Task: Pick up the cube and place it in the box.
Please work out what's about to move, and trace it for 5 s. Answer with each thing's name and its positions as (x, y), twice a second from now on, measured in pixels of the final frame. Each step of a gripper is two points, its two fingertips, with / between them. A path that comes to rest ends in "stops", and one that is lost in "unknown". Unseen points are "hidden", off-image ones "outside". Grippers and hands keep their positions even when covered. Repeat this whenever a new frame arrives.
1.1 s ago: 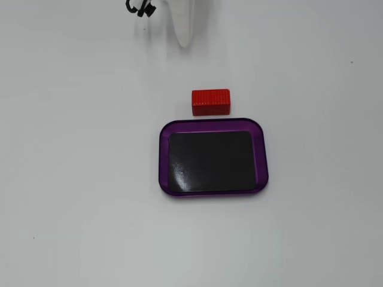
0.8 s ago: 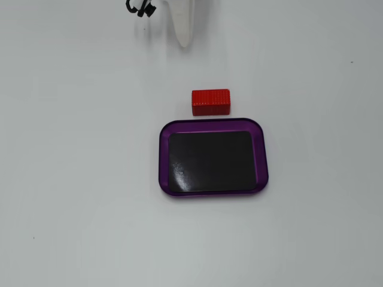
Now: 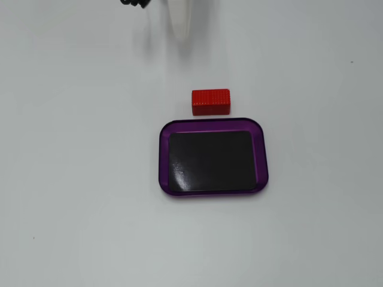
red block: (211, 102) (211, 102) (211, 102) (211, 102) (211, 102) (211, 102) (210, 95) (207, 83) (216, 88) (217, 123) (202, 160)
white gripper: (181, 41)/(183, 38) (175, 54)/(181, 49) (215, 103)/(214, 79) (213, 113)/(211, 85) (212, 111)/(210, 84) (212, 112)/(211, 84) (213, 105)/(211, 85) (211, 92)/(210, 78) (221, 92)/(220, 82) (223, 124)/(221, 116) (207, 165)/(206, 152)

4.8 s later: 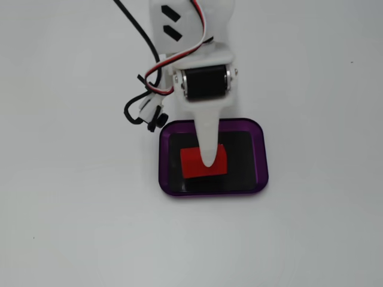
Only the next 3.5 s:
red block: (203, 161) (200, 158) (213, 166) stops
white gripper: (208, 166)/(207, 153) (205, 164)/(203, 151) (203, 128)/(202, 109) outside outside (173, 47)/(177, 44) (180, 46)/(183, 43) (183, 46)/(186, 43)

